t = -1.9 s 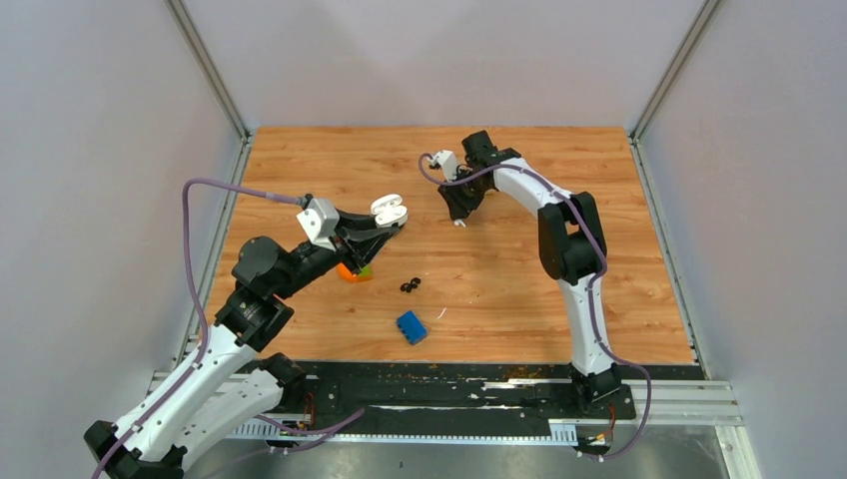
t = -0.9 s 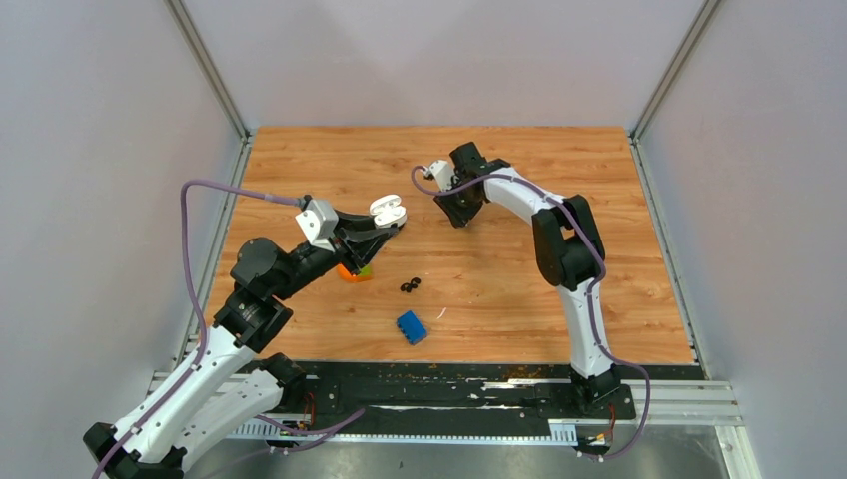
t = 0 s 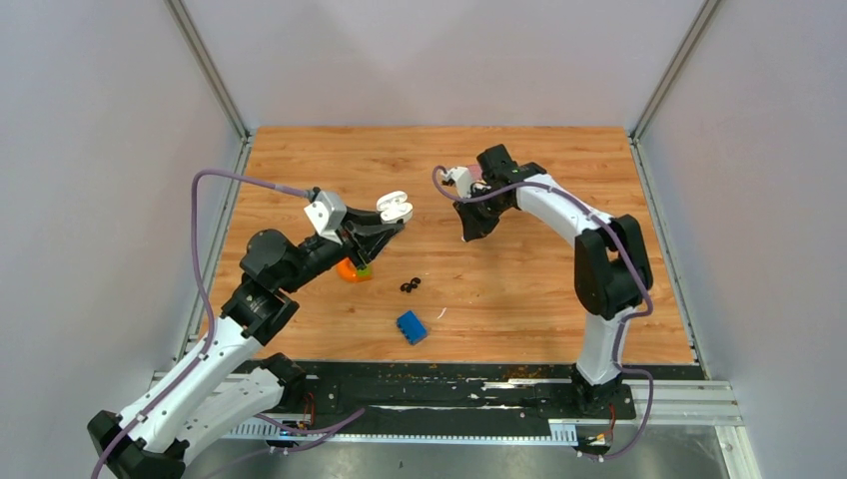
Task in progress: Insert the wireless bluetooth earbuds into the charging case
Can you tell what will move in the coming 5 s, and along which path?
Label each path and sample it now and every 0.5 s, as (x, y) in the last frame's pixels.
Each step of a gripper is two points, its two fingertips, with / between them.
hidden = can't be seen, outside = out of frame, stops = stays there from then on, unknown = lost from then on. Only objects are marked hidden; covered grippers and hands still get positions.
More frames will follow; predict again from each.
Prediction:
white earbud: (464, 238) (464, 238) (466, 239) (470, 242) (468, 244) (470, 249) (489, 270) (505, 282) (508, 284) stops
robot's right gripper: (466, 239)/(467, 238) (466, 233)/(471, 226) (462, 239)/(474, 230) (459, 243)/(467, 236) (460, 243)/(468, 237) (464, 245)/(467, 241) (474, 235)/(475, 233) (507, 273)/(510, 269) (510, 272)/(514, 259) (510, 280)/(511, 266) (510, 291)/(510, 277)

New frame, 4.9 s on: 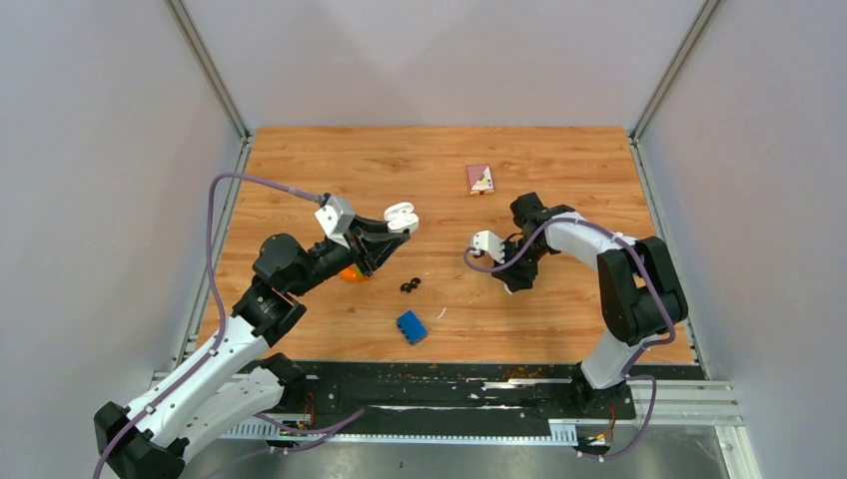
robot's right gripper: (511, 290)/(511, 276) (505, 286)/(505, 276) (506, 297)/(503, 286) (505, 294)/(503, 285) (504, 292)/(503, 286) (509, 270)/(508, 268) (514, 281)/(514, 272) (526, 278)/(523, 264) (528, 286)/(521, 272) (524, 288)/(518, 277) (521, 288)/(516, 280)

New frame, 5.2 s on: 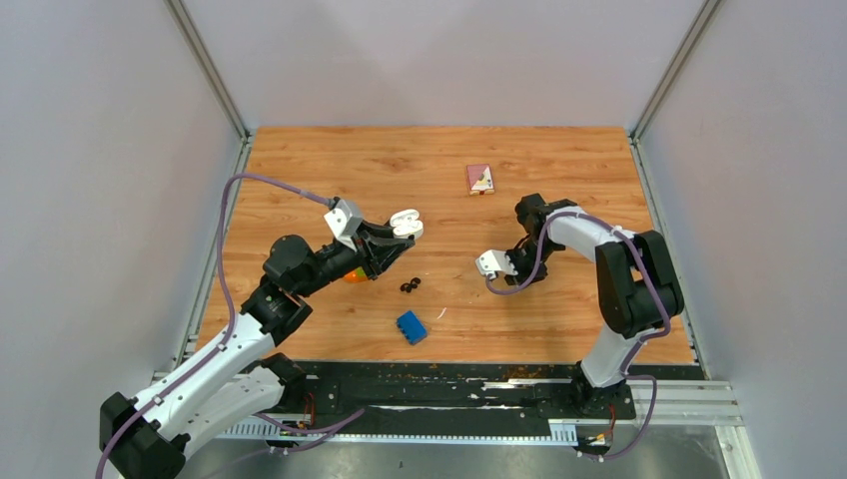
white earbud: hidden hidden (533, 286) (533, 286) (533, 286) (533, 286) (533, 286) (533, 286) (533, 286) (532, 284) (521, 272)
robot's right gripper: (520, 287)/(517, 282) (520, 289)/(518, 283) (520, 288)/(519, 286) (522, 279)/(524, 266) (520, 271)/(530, 263) (524, 276)/(535, 269) (525, 280)/(535, 274) (527, 284)/(536, 278) (529, 287)/(536, 282) (531, 287)/(535, 284) (519, 274)/(523, 271)

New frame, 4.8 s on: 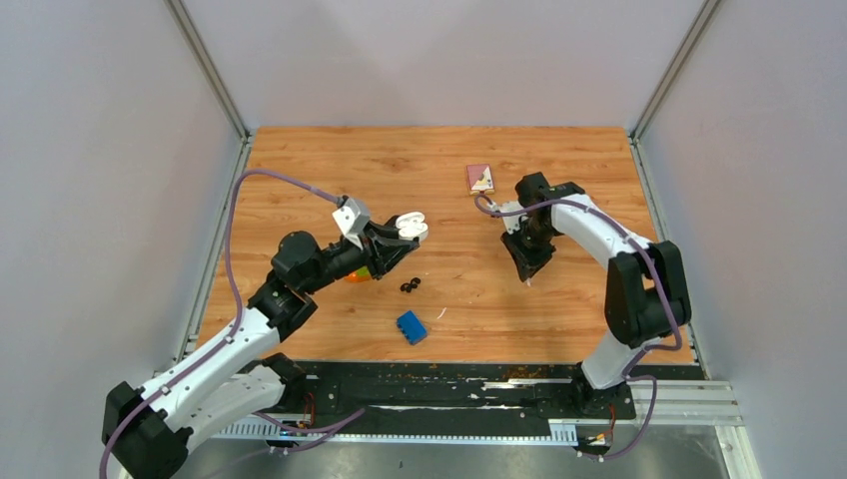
white charging case: (412, 226) (430, 229) (445, 233) (456, 237) (462, 239) (460, 239) (458, 236) (456, 234) (455, 232) (453, 232) (449, 239)
white earbud: (528, 281) (507, 253) (493, 223) (471, 215) (458, 223) (453, 229) (451, 232) (449, 234) (450, 236) (450, 236) hidden
robot's left gripper: (413, 235)/(417, 241) (431, 238)/(434, 244) (445, 239)/(448, 245) (458, 246)/(460, 253) (463, 245)/(466, 252) (464, 246)/(466, 253) (462, 243)/(465, 250) (462, 242)/(464, 250) (458, 242)/(461, 249) (457, 240)/(460, 248) (452, 251)/(454, 258)
robot's right gripper: (522, 279)/(527, 276) (502, 249)/(504, 245) (490, 218)/(492, 211) (467, 219)/(469, 211) (455, 227)/(456, 220) (450, 233)/(451, 226) (448, 236)/(449, 228) (446, 238)/(448, 229) (446, 240)/(447, 230) (452, 247)/(455, 223) (454, 279)/(454, 227)

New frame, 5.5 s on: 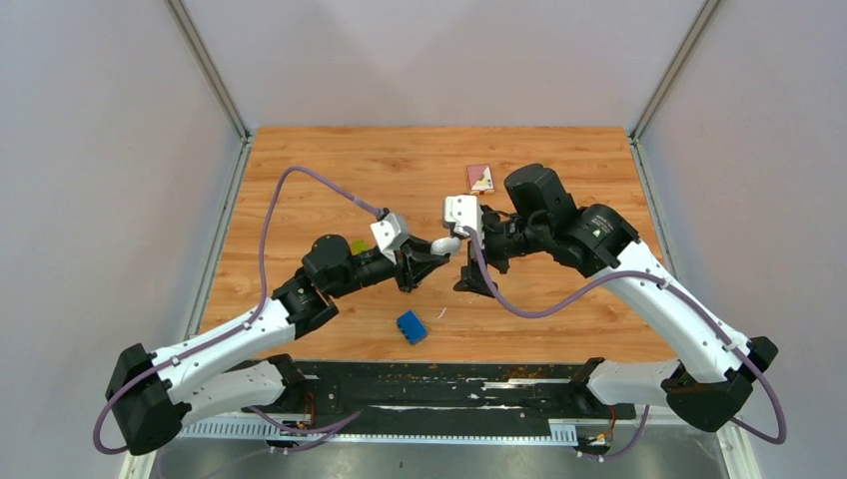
white charging case: (445, 246) (442, 248) (455, 257) (476, 273) stops
black charging case: hidden hidden (393, 226) (393, 226) (393, 226) (393, 226) (393, 226) (393, 230) (393, 239) (393, 242) (438, 223)
robot's left gripper: (444, 248)/(447, 255) (430, 249)/(436, 252) (450, 262)/(458, 264) (449, 257)/(460, 259) (376, 232)/(393, 233) (344, 247)/(361, 248) (350, 253)/(366, 255) (352, 255)/(368, 257) (356, 255)/(371, 257) (357, 255)/(372, 258) (372, 238)/(387, 243)
robot's right gripper: (455, 287)/(456, 238) (484, 257)/(502, 224) (490, 267)/(508, 231) (490, 269)/(507, 235) (460, 247)/(460, 217) (417, 238)/(412, 209) (397, 236)/(391, 208) (401, 252)/(395, 232) (402, 255)/(397, 235) (397, 255)/(393, 242) (447, 233)/(445, 216)

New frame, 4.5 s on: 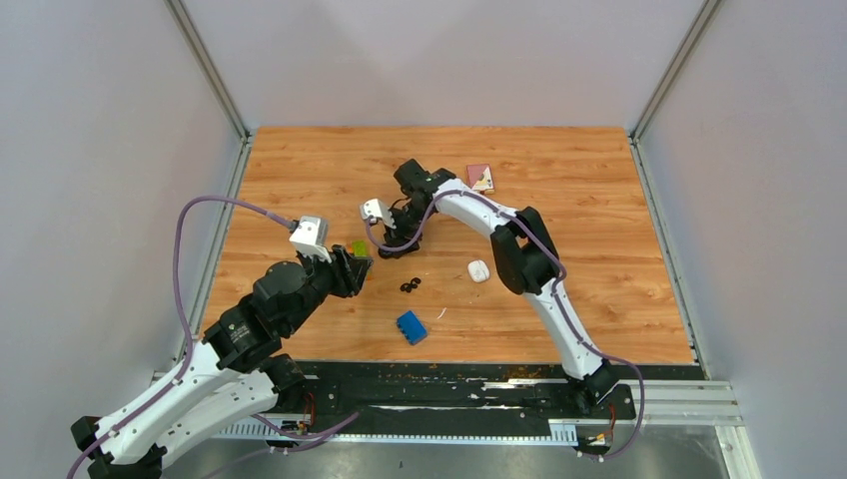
black charging case: (393, 242) (442, 221) (459, 222) (463, 224) (464, 231) (466, 227) (468, 231) (471, 234) stops
robot's left gripper: (357, 255)/(372, 258) (376, 238)/(390, 243) (435, 245)/(444, 260) (450, 241)/(459, 256) (455, 231)/(462, 245) (458, 226)/(465, 239) (456, 228)/(464, 242) (454, 230)/(462, 244) (463, 241)/(468, 253) (466, 238)/(460, 248) (465, 240)/(461, 245)
robot's right gripper: (398, 256)/(394, 243) (450, 231)/(448, 213) (470, 231)/(471, 209) (474, 235)/(474, 214) (473, 241)/(473, 219) (474, 237)/(475, 215) (470, 245)/(471, 223) (468, 248)/(468, 225) stops

